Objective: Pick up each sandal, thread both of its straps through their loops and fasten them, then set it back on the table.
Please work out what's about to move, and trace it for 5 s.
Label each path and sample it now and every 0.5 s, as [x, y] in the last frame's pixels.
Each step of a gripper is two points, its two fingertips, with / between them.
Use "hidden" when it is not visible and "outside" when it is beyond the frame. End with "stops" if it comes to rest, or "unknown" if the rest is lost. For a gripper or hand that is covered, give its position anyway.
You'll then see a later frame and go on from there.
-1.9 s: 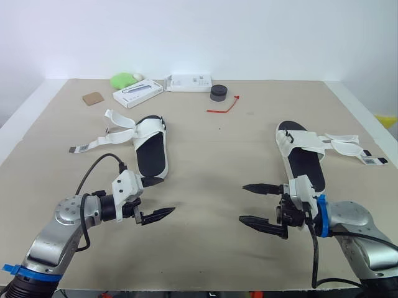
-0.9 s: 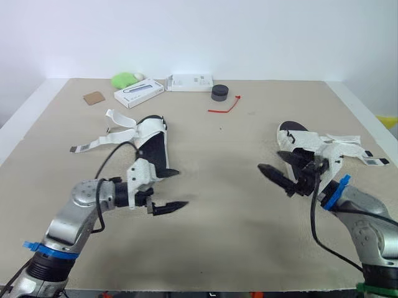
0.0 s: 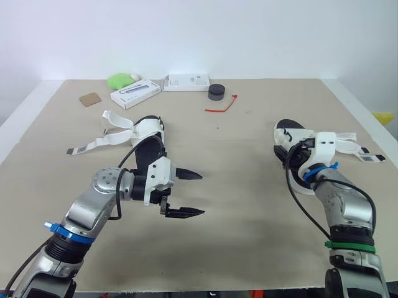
white and black sandal: [303, 155] [298, 153] [246, 168] [228, 187] [222, 198] [219, 203] stops
left gripper: [203, 178]/[205, 212] [199, 176]/[203, 208] [189, 173]/[192, 206] [180, 182]/[184, 217] [177, 188]/[182, 222] [177, 188]/[182, 223] [176, 185]/[180, 219] [177, 187]/[178, 203] [178, 194]/[177, 198] [179, 196]/[178, 199] [181, 198]/[179, 200]
right gripper: [292, 144]/[274, 147] [287, 144]/[280, 147] [241, 172]/[236, 178] [231, 199]/[226, 204] [230, 208]/[230, 221] [228, 205]/[238, 233] [235, 199]/[247, 232] [237, 192]/[239, 202] [230, 169]/[230, 175] [223, 156]/[226, 166] [216, 148]/[224, 161]

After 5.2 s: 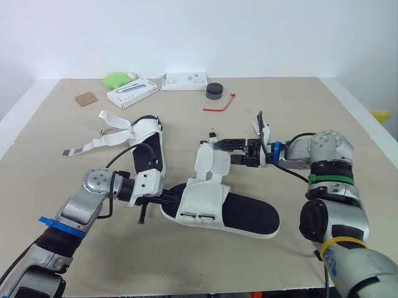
left gripper: [181, 199]/[180, 201] [181, 199]/[180, 201] [182, 199]/[180, 202] [182, 199]/[180, 202] [182, 199]/[180, 202] [183, 199]/[182, 202] [186, 194]/[185, 197] [188, 193]/[188, 196] [187, 196]/[186, 199] stops
right gripper: [213, 144]/[223, 159] [216, 145]/[218, 148] [216, 138]/[217, 140] [214, 137]/[215, 139] [210, 153]/[209, 156] [203, 202]/[207, 206] [206, 197]/[211, 200] [211, 189]/[215, 192] [211, 194]/[215, 196] [230, 160]/[229, 195] [229, 186]/[233, 218]

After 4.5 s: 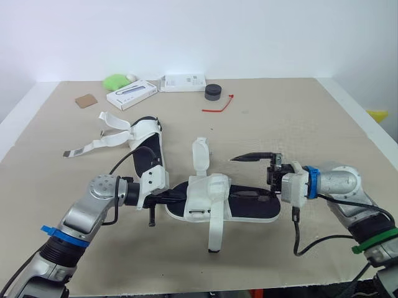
right gripper: [230, 160]/[229, 195] [229, 186]/[233, 218] [229, 212]/[237, 242] [223, 225]/[229, 246] [218, 226]/[216, 230] [217, 205]/[215, 208] [221, 178]/[219, 181] [224, 173]/[222, 176] [223, 176]/[222, 178] [220, 183]/[218, 186] [215, 188]/[212, 191]

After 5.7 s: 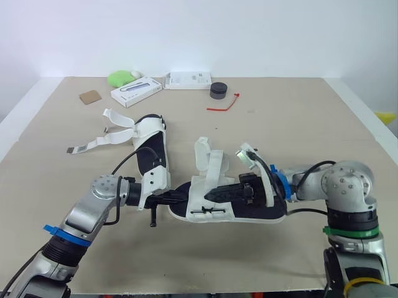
right gripper: [206, 195]/[204, 197] [215, 191]/[213, 194] [217, 193]/[215, 195] [216, 191]/[213, 193] [215, 189]/[212, 191] [216, 190]/[213, 192] [217, 190]/[214, 193] [216, 196]/[214, 198] [214, 203]/[212, 206] [213, 199]/[210, 202] [212, 188]/[209, 191]

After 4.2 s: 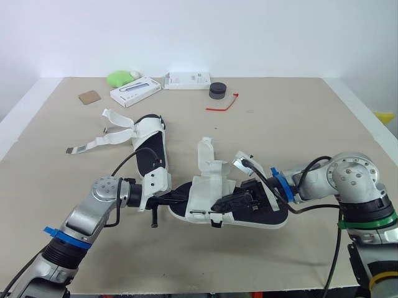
white and black sandal: [225, 202] [225, 202] [225, 202] [225, 202] [225, 202] [225, 202] [226, 202] [226, 202] [224, 199] [221, 193] [218, 186]
right gripper: [213, 206]/[211, 209] [213, 195]/[210, 198] [212, 184]/[209, 187] [212, 196]/[210, 198] [213, 205]/[211, 207] [220, 199]/[217, 208] [227, 194]/[222, 208] [232, 209]/[228, 228] [231, 226]/[230, 245] [226, 224]/[227, 236] [221, 222]/[223, 227]

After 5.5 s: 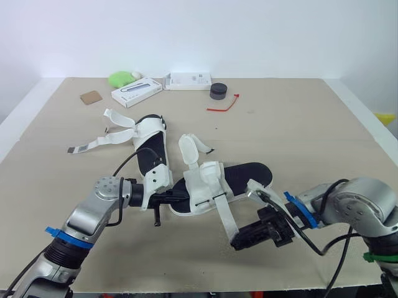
right gripper: [231, 242]/[234, 247] [236, 252]/[240, 260] [239, 229]/[246, 253] [227, 207]/[239, 236] [217, 214]/[231, 231] [219, 228]/[223, 232] [224, 228]/[232, 239] [215, 215]/[227, 227] [211, 212]/[221, 220] [210, 213]/[216, 217] [211, 207]/[213, 210]

